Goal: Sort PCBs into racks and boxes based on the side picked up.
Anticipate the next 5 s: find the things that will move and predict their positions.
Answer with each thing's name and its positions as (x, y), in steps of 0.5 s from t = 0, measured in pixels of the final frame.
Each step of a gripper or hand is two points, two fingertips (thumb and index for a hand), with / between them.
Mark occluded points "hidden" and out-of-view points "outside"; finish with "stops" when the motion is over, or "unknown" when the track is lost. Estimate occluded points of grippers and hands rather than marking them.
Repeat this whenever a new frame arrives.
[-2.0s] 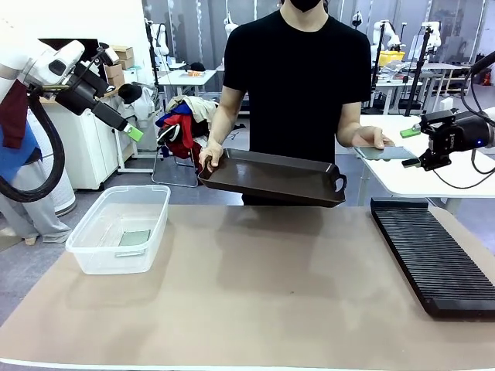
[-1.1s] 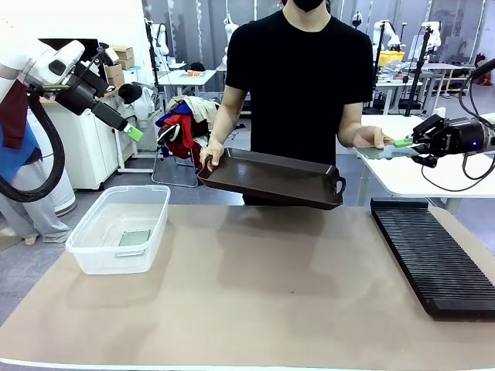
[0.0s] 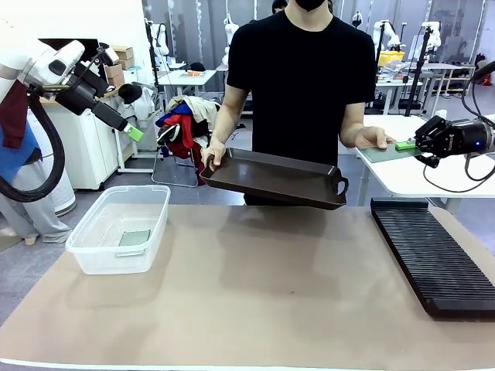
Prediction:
green circuit board: (391, 152) (391, 152) (391, 152) (391, 152) (391, 152) (396, 149) (422, 135) (432, 133) (437, 136) (442, 138) (449, 143)
dark brown tray: (274, 179) (275, 178) (276, 177) (274, 175) (276, 173) (281, 170) (291, 170) stops
hand on the left: (216, 164)/(205, 166) (217, 164)/(206, 166) (217, 164)/(207, 167) (213, 167)/(203, 170) (211, 169)/(201, 172) (220, 164)/(209, 167) (228, 161)/(219, 166) stops
hand on the right: (383, 148)/(394, 143) (383, 148)/(394, 143) (383, 147)/(394, 143) (357, 155)/(368, 157) (336, 163)/(345, 171) (342, 158)/(352, 168) (350, 157)/(359, 168) stops
robot's right gripper: (398, 149)/(398, 148) (398, 149)/(398, 148) (398, 149)/(398, 148) (398, 149)/(398, 148) (398, 149)/(398, 148) (401, 148)/(401, 147) (431, 127)/(431, 127) (454, 128)/(455, 128) (456, 129)/(457, 129) (452, 131)/(452, 131) (465, 145)/(466, 145)

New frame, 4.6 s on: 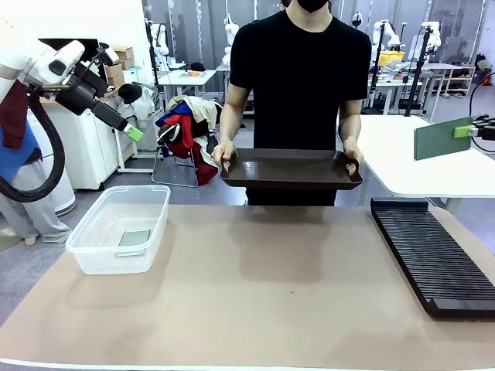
green circuit board: (443, 138) (451, 144) (452, 155) (448, 168) (444, 182) (438, 202) (433, 218) (430, 222) (425, 221) (420, 221) (418, 221)
robot's right gripper: (453, 133)/(454, 134) (465, 145)/(466, 145) (464, 141)/(464, 141) (461, 150)/(462, 150) (455, 174)/(455, 174) (447, 196)/(448, 196) (440, 213)/(441, 214) (439, 215)/(439, 216) (432, 215)/(432, 215) (428, 215)/(429, 216) (426, 215)/(427, 215)

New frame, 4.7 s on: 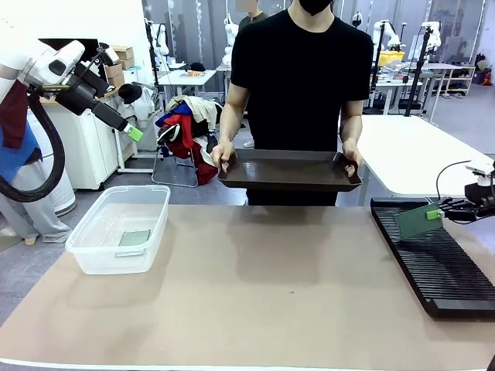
green circuit board: (419, 221) (417, 222) (416, 222) (418, 223) (418, 223) (422, 230) (423, 233) stops
robot's right gripper: (427, 215)/(428, 215) (426, 215)/(426, 216) (423, 217)/(424, 217) (426, 219)/(426, 219) (426, 219)/(428, 221) (428, 225)/(440, 232) (428, 222)/(447, 232) (434, 209)/(456, 221) (438, 206)/(458, 218) (437, 207)/(458, 220) (438, 201)/(458, 213)

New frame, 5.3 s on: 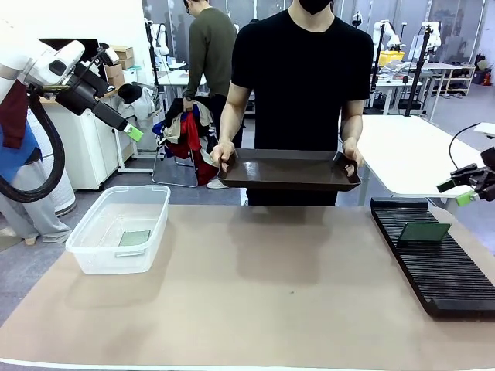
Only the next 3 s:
robot's right gripper: (440, 191)/(457, 202) (448, 180)/(459, 191) (450, 179)/(460, 190) (456, 171)/(465, 183) (469, 155)/(470, 171) (472, 144)/(469, 161) (473, 144)/(470, 161)

